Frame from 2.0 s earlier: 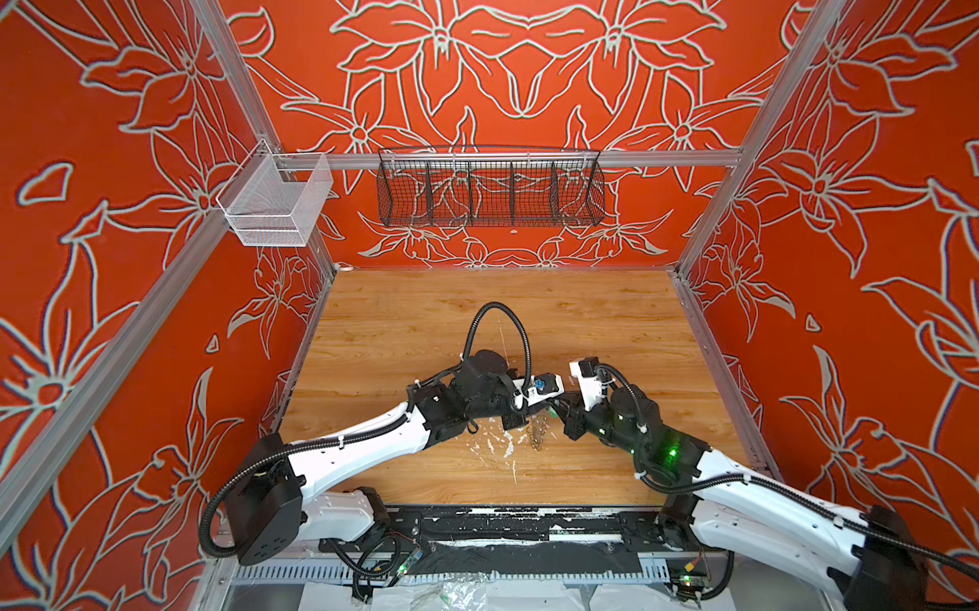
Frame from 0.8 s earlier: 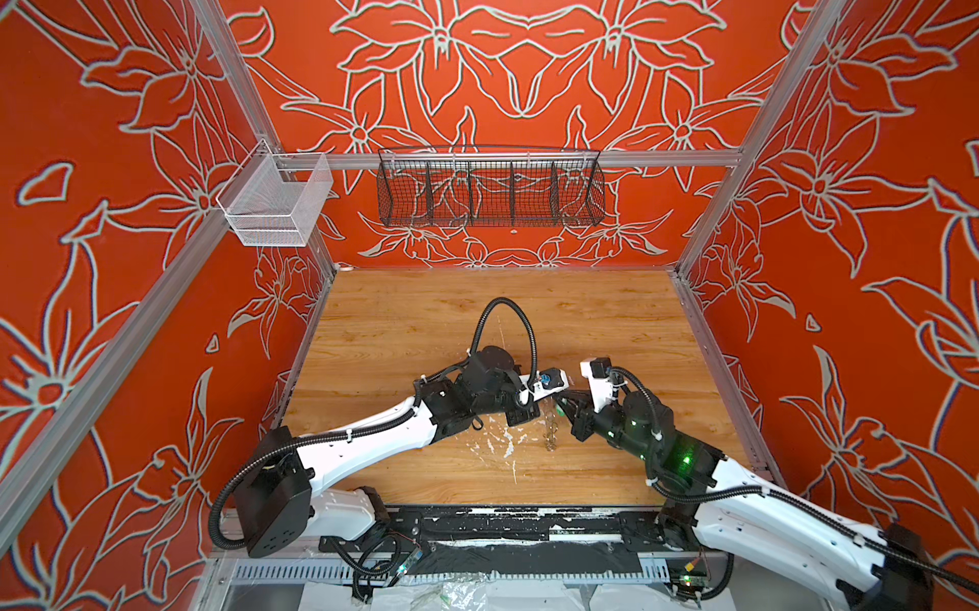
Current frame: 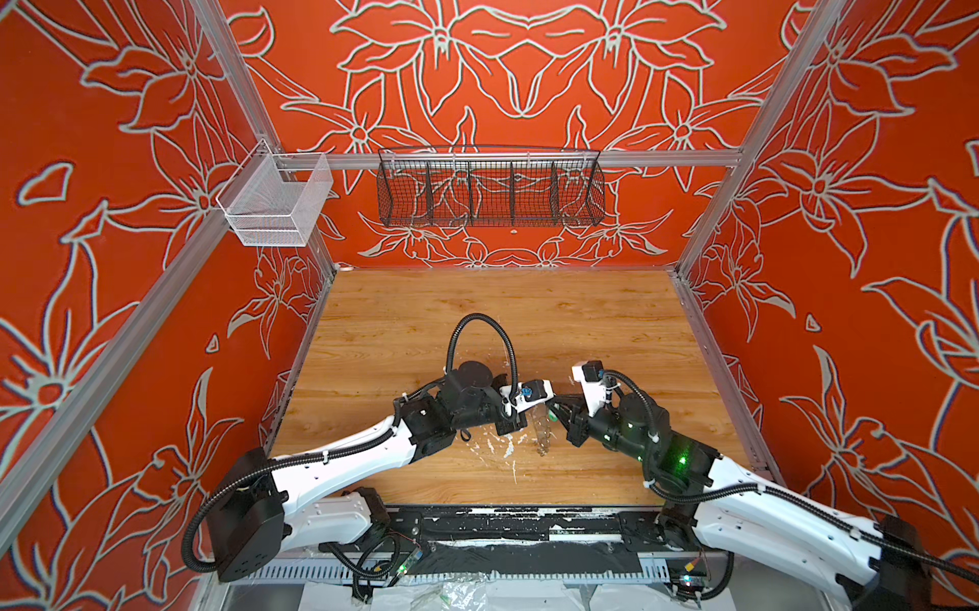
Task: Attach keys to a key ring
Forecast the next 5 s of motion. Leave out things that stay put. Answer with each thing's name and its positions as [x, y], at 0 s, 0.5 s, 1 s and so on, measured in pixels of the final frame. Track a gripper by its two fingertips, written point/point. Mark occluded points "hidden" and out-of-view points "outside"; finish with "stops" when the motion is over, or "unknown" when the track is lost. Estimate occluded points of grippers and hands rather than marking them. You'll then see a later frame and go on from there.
left gripper: [541, 399]/[543, 406] [545, 397]/[546, 403] [546, 396]/[548, 402] [556, 387]/[557, 393] [558, 389]/[559, 396] [559, 393]/[560, 401] [561, 396]/[563, 403] stops

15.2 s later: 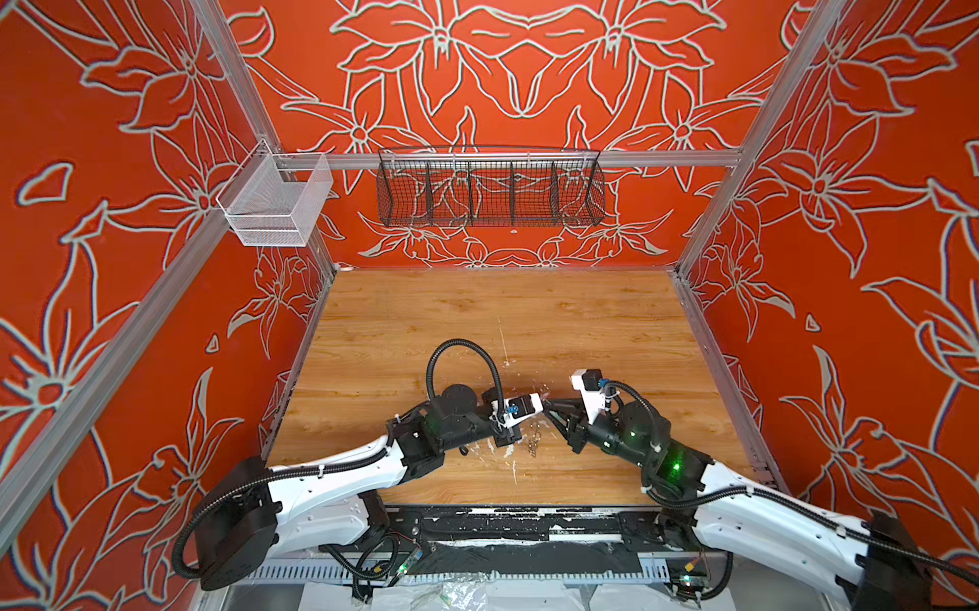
metal key ring plate: [532, 426] [545, 425] [543, 420] [539, 422] [535, 428] [525, 426] [529, 426] [537, 409] [535, 399] [540, 386] [548, 385]
left gripper: [534, 405]/[535, 412] [537, 403]/[538, 411] [538, 401]/[539, 407] [538, 399]/[540, 405] [538, 399]/[540, 405] [537, 403]/[538, 409] [538, 405]/[540, 411] [528, 387]/[537, 399] [493, 368]/[508, 383] [468, 356]/[486, 367] [467, 354]/[485, 365]
right gripper: [543, 402]/[541, 408] [557, 402]/[549, 412] [558, 407]/[550, 422] [558, 410]/[551, 426] [549, 412]/[546, 429] [545, 411]/[534, 428] [546, 412]/[543, 419] [545, 388]/[543, 395] [532, 368]/[532, 374] [534, 367]/[535, 373] [540, 367]/[541, 373]

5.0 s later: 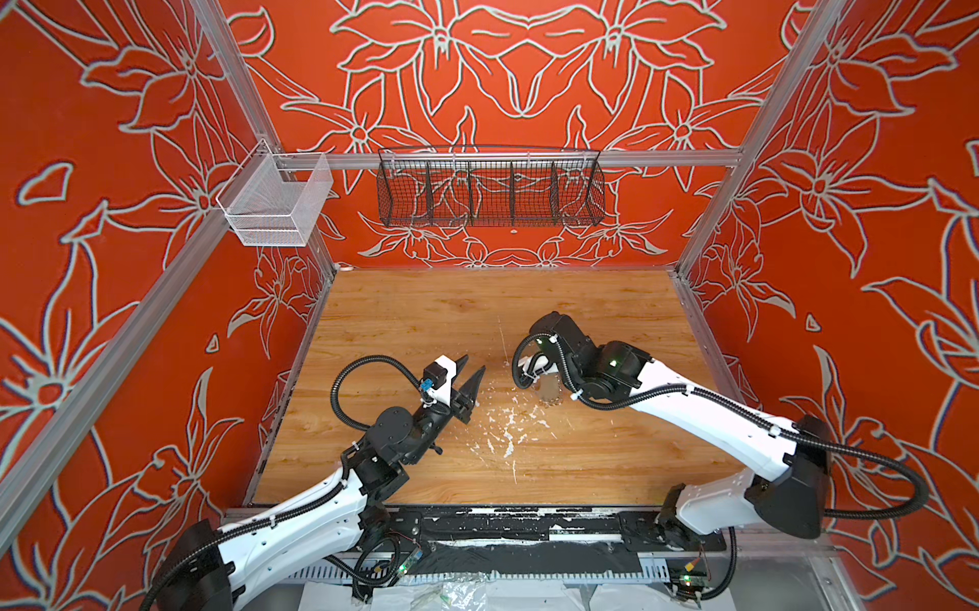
metal key ring plate: [548, 385] [542, 385] [535, 385] [525, 410] [507, 398] [502, 394] [514, 411] [510, 411] [500, 411] [493, 417] [488, 414]
left gripper: [467, 354]/[485, 365] [464, 356]/[483, 367] [462, 357]/[480, 368] [458, 357]/[476, 368] [456, 357]/[475, 368] [454, 357]/[474, 369] [453, 357]/[473, 369] [452, 357]/[472, 368] [449, 358]/[469, 369] [446, 359]/[464, 372] [439, 360]/[458, 373]
right gripper: [540, 367]/[541, 373] [534, 370]/[535, 376] [528, 373]/[529, 379] [520, 371]/[522, 378] [506, 366]/[508, 372] [504, 370]/[505, 376] [517, 385]/[518, 391] [515, 386]/[516, 392] [493, 384]/[495, 390] [472, 393]/[476, 398] [470, 390]/[476, 393]

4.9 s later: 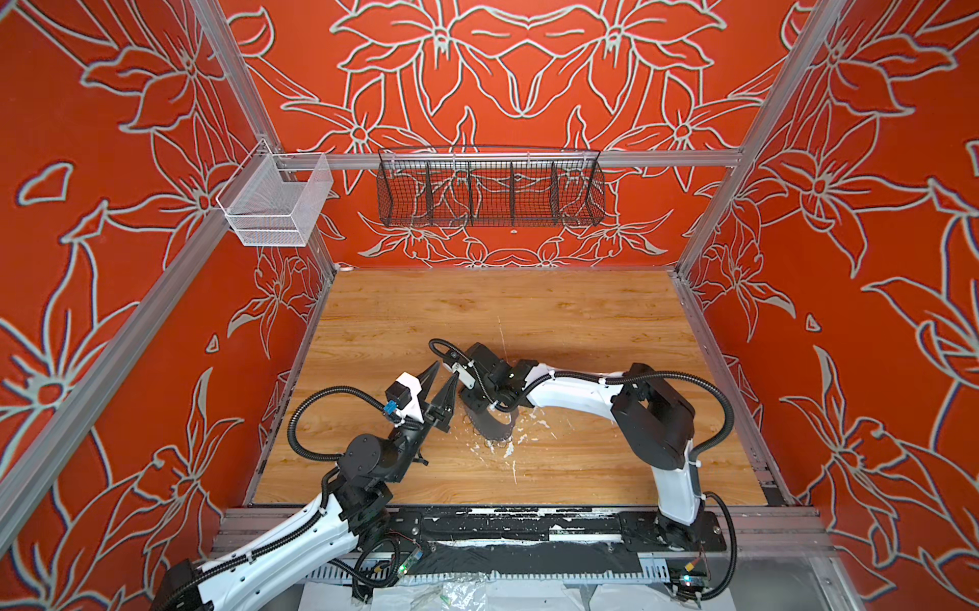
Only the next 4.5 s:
left gripper: [439, 360]/[457, 373] [441, 357]/[465, 371] [427, 347]/[459, 351] [410, 360]/[435, 362] [394, 374]/[412, 373] [400, 365]/[416, 366] stops
right gripper: [463, 394]/[468, 399] [516, 360]/[528, 353] [615, 319]/[638, 318] [614, 338]/[634, 336] [614, 356]/[631, 355] [612, 360]/[630, 359] [618, 364]/[637, 364] [621, 362]/[639, 362] stops

